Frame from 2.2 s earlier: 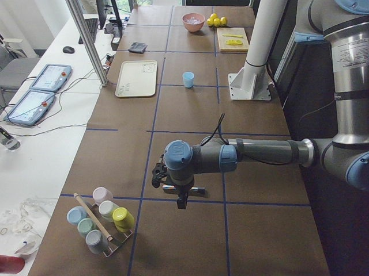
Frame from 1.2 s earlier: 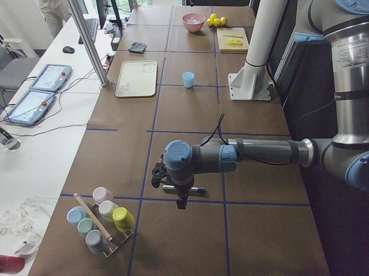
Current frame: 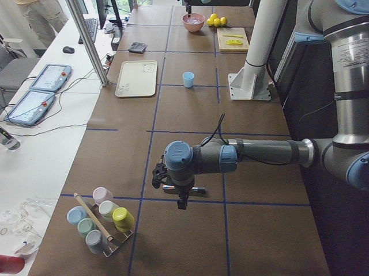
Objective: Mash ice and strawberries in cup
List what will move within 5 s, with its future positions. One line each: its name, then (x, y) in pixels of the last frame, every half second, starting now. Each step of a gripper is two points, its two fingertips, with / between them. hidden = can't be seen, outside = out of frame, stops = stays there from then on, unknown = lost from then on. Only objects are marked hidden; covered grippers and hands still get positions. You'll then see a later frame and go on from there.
clear ice cube: (191, 22) (191, 22) (191, 22) (191, 22) (191, 22) (191, 21) (190, 18) (188, 12) (185, 17) (181, 26) (182, 42)
robot's right gripper: (189, 17)/(187, 12) (190, 20)/(188, 14) (190, 22)/(188, 17) (191, 23)/(189, 18) (193, 23)/(191, 19) (192, 23)/(191, 20) (191, 21)/(190, 20) (188, 12)/(188, 11) (185, 13)/(184, 11) (181, 26)/(180, 24) (182, 41)/(181, 39)

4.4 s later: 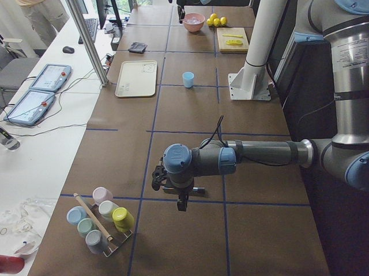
clear ice cube: (181, 24) (182, 39) (183, 53) (186, 62) (188, 71) hidden hidden hidden hidden hidden hidden
robot's right gripper: (181, 24)/(180, 23) (182, 39)/(181, 37) (183, 57)/(183, 55) (187, 69)/(187, 66) (189, 73)/(189, 70) (189, 75)/(188, 72) (189, 76)/(189, 70) (188, 74)/(188, 65) (187, 53)/(185, 46) (187, 30)/(183, 23) (191, 13)/(187, 7)

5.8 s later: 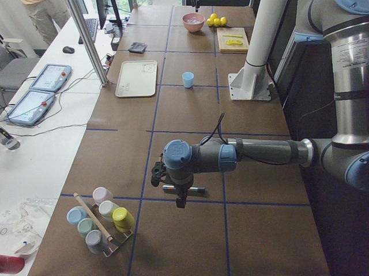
clear ice cube: (195, 21) (195, 21) (195, 21) (195, 21) (195, 21) (195, 21) (193, 20) (189, 19) (185, 17) (181, 29) (180, 42)
robot's right gripper: (197, 12)/(193, 7) (195, 15)/(193, 11) (195, 18)/(193, 14) (195, 19)/(193, 16) (195, 19)/(193, 16) (195, 19)/(193, 16) (194, 19)/(193, 17) (191, 15)/(191, 13) (185, 16)/(185, 15) (178, 24)/(178, 23) (181, 45)/(181, 43)

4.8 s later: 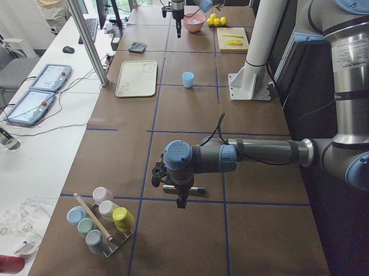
clear ice cube: (179, 38) (182, 50) (185, 62) (188, 74) hidden hidden hidden hidden hidden hidden hidden
robot's right gripper: (180, 38)/(179, 36) (182, 61)/(182, 59) (185, 72)/(186, 70) (189, 74)/(189, 72) (188, 75)/(189, 69) (184, 66)/(185, 58) (181, 41)/(179, 34) (185, 18)/(182, 12) (192, 13)/(188, 8) (194, 15)/(192, 10) (194, 18)/(192, 13)

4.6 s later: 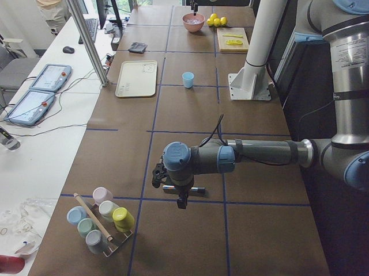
clear ice cube: (195, 22) (195, 22) (195, 22) (195, 22) (195, 22) (195, 22) (194, 23) (188, 24) (183, 24) (182, 37) (184, 56)
robot's right gripper: (194, 15)/(192, 10) (194, 18)/(192, 14) (194, 21)/(192, 17) (194, 22)/(193, 19) (195, 23)/(194, 20) (195, 23)/(194, 20) (195, 22)/(194, 21) (192, 19)/(192, 18) (184, 21)/(183, 20) (179, 37)/(178, 36) (185, 55)/(185, 53)

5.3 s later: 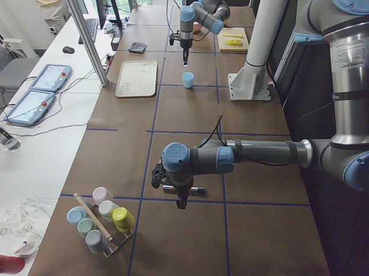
clear ice cube: (185, 66) (186, 69) (186, 73) (187, 75) hidden hidden hidden hidden hidden hidden hidden
robot's left gripper: (184, 204)/(188, 183) (185, 204)/(188, 183) (185, 205)/(189, 184) (184, 204)/(188, 183) (180, 200)/(185, 180) (173, 196)/(179, 175) (164, 191)/(172, 172) (153, 184)/(163, 166) (153, 168)/(163, 151) (170, 148)/(174, 132) (178, 149)/(180, 135)
robot's right gripper: (186, 65)/(186, 63) (188, 72)/(188, 70) (188, 74)/(188, 70) (186, 73)/(186, 64) (174, 55)/(175, 47) (170, 30)/(169, 23) (179, 8)/(176, 3) outside outside stops

